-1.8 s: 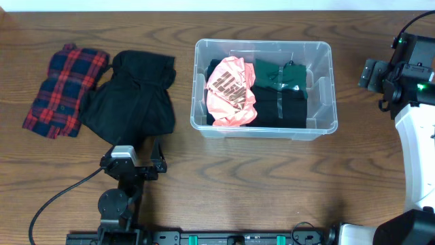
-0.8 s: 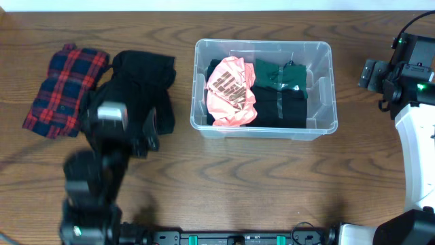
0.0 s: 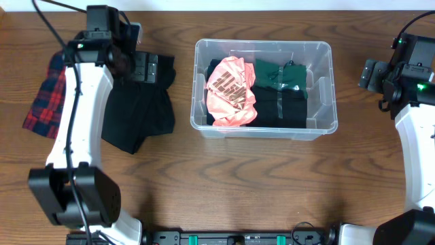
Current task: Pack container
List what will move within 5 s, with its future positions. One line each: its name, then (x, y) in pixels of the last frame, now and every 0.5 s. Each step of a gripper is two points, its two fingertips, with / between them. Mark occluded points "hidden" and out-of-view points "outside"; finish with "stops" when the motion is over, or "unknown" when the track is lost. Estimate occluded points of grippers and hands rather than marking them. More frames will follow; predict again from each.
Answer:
black folded garment: (130, 99) (130, 99) (130, 99) (130, 99) (130, 99) (129, 99) (129, 99) (130, 99) (136, 75) (158, 57) (220, 64)
robot's left gripper: (121, 66)/(155, 70) (129, 72)/(155, 75) (140, 88)/(162, 87) (142, 99)/(164, 100) (142, 102)/(164, 103) (141, 102)/(170, 102) (143, 102)/(158, 102) (147, 103)/(149, 103) (137, 71)/(139, 71) (151, 57)/(154, 58) (223, 62)/(224, 64)

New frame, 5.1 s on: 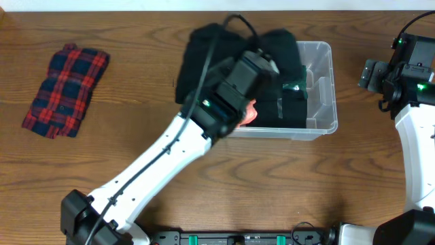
black folded garment: (235, 67) (248, 74) (253, 79) (253, 80) (254, 84) (256, 88) (257, 89) stops
robot's left gripper: (232, 66)/(233, 68) (243, 72)/(244, 74) (252, 80)/(253, 82) (249, 77)/(250, 79) (250, 80)/(259, 100) (272, 86)/(277, 97) (247, 80)/(248, 80) (245, 110)/(245, 110) (244, 124)/(244, 124) (245, 95)/(247, 96) (174, 58)/(178, 59)

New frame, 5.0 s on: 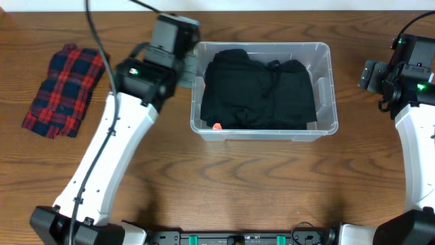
red and navy plaid shirt: (65, 91) (65, 91) (65, 91) (67, 91) (67, 90) (69, 66) (87, 45) (166, 36) (232, 47) (252, 68) (252, 80)
robot's left gripper: (174, 58)/(178, 59) (74, 56)/(78, 56) (45, 80)/(72, 78) (68, 91)/(91, 94) (77, 91)/(79, 92) (77, 88)/(79, 89) (84, 44)/(87, 44) (172, 36)/(174, 37) (235, 56)/(237, 58) (248, 82)/(250, 83) (242, 87)/(248, 96)

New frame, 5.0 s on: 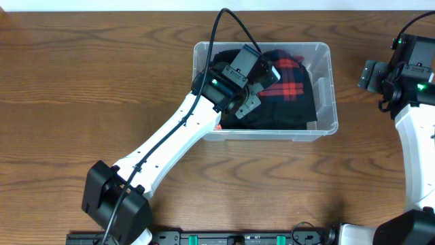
red and navy plaid shirt: (252, 80) (252, 88) stops
robot's left gripper: (242, 87)/(248, 96) (242, 83)/(257, 105) (256, 96)/(257, 98) (257, 100)/(259, 102) (260, 92)/(261, 95) (235, 71)/(238, 73) (224, 71)/(226, 72) (206, 40)/(222, 48) (104, 33)/(142, 35) (57, 43)/(97, 37) (57, 43)/(97, 37)

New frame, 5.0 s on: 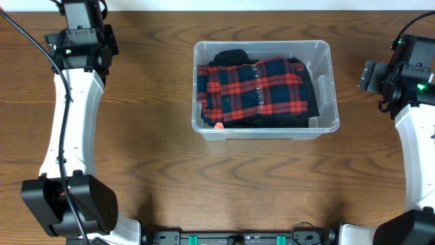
robot's right gripper: (371, 73)/(412, 82) (371, 73)/(412, 82) (371, 73)/(412, 82) (371, 73)/(412, 82) (371, 73)/(412, 82) (391, 63)/outside (401, 77)/outside (356, 96)/(405, 100) (332, 113)/(370, 119) (324, 126)/(359, 131) (316, 131)/(352, 132)

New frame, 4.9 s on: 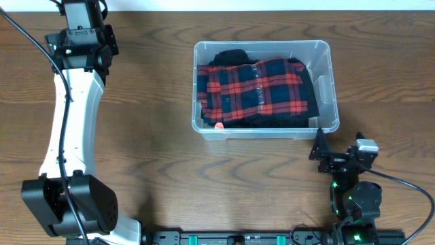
robot's left gripper: (57, 44)/(97, 38) (57, 44)/(97, 38) (57, 44)/(97, 38) (57, 44)/(97, 38) (57, 44)/(97, 38) (58, 44)/(97, 38) (61, 50)/(100, 44) (95, 105)/(133, 104) (98, 158)/(134, 156) (112, 140)/(147, 136) (120, 144)/(154, 142)
robot's right gripper: (319, 129)/(354, 133) (312, 137)/(348, 136) stops

